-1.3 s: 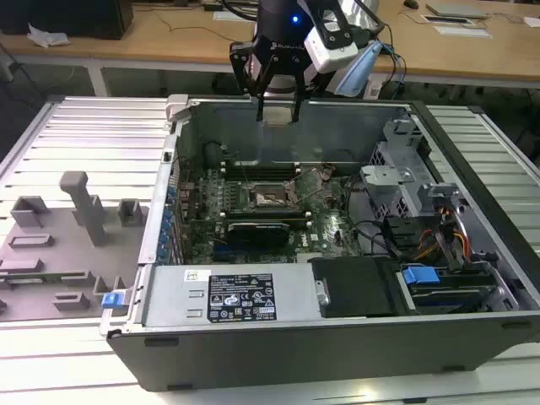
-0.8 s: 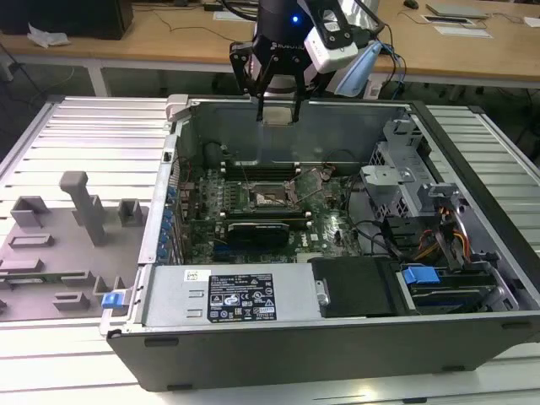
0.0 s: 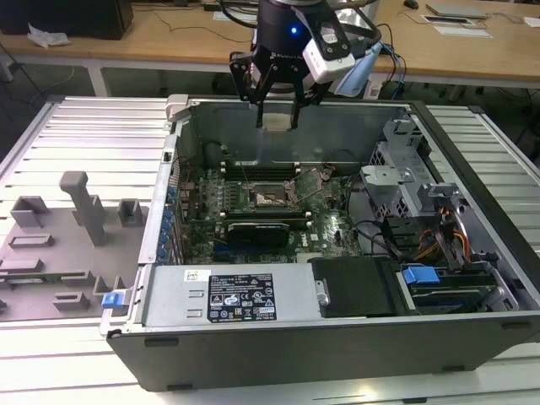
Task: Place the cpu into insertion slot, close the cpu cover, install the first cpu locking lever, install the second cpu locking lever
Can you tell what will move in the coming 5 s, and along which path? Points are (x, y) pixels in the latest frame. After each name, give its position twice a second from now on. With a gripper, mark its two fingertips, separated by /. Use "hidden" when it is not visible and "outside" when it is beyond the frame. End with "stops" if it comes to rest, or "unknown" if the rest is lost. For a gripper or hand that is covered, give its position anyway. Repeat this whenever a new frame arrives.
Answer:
silver square CPU: (277, 122) (276, 128) (276, 133) (276, 138) (275, 144) (275, 147) (275, 148) stops
gripper: (291, 126)/(262, 125) (290, 135)/(261, 134) (289, 143)/(261, 143) (289, 149)/(261, 147) (290, 151)/(262, 148) (290, 153)/(263, 148) (291, 155)/(265, 148) (292, 157)/(267, 147) (292, 158)/(268, 147) stops

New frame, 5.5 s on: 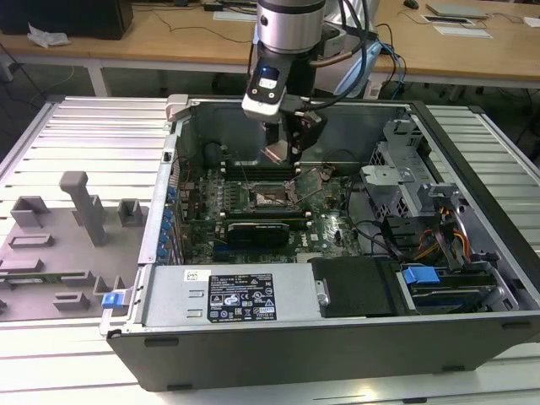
silver square CPU: (278, 152) (278, 153) (278, 154) (280, 155) (280, 156) (281, 158) (280, 164) (279, 170) (278, 176) (277, 180) (276, 183)
gripper: (292, 162)/(273, 148) (291, 164)/(275, 148) (291, 165)/(277, 149) (290, 167)/(279, 149) (289, 169)/(281, 150) (288, 171)/(283, 152) (287, 175)/(283, 156) (286, 182)/(282, 163) (284, 190)/(281, 171) (283, 196)/(280, 177) (282, 198)/(279, 180)

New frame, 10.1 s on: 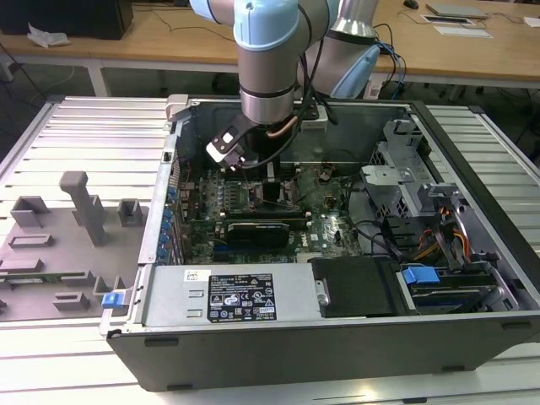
gripper: (271, 205)/(270, 188) (271, 205)/(270, 188) (271, 207)/(270, 186) (272, 205)/(270, 185) (272, 204)/(270, 184) (271, 201)/(270, 189) (271, 196)/(271, 194) (271, 195)/(271, 195) (271, 195)/(271, 195) (271, 192)/(271, 191) (271, 189)/(271, 188)

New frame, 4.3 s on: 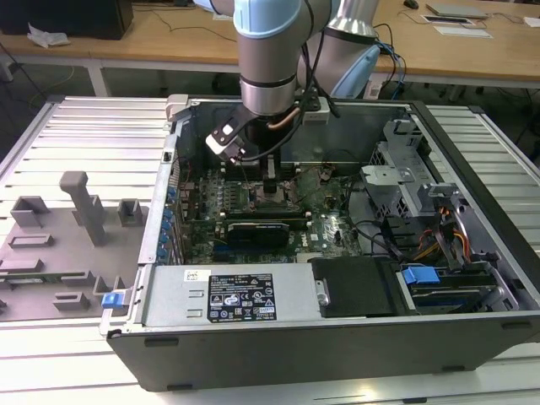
gripper: (271, 193)/(271, 193) (271, 190)/(271, 190) (272, 187)/(272, 187) (272, 186)/(272, 186) (272, 186)/(272, 185) (272, 184)/(272, 183) (273, 177)/(273, 177) (274, 172)/(273, 172) (273, 172)/(273, 172) (280, 172)/(280, 172) (280, 172)/(280, 172)

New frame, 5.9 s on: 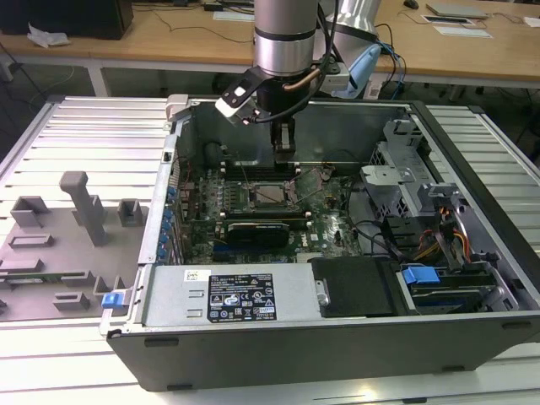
gripper: (281, 172)/(281, 172) (281, 172)/(281, 172) (284, 172)/(284, 172) (287, 172)/(287, 172) (291, 172)/(291, 172) (296, 172)/(296, 172) (303, 172)/(303, 172) (309, 172)/(309, 172) (317, 172)/(317, 172) (325, 172)/(325, 172) (330, 174)/(330, 174)

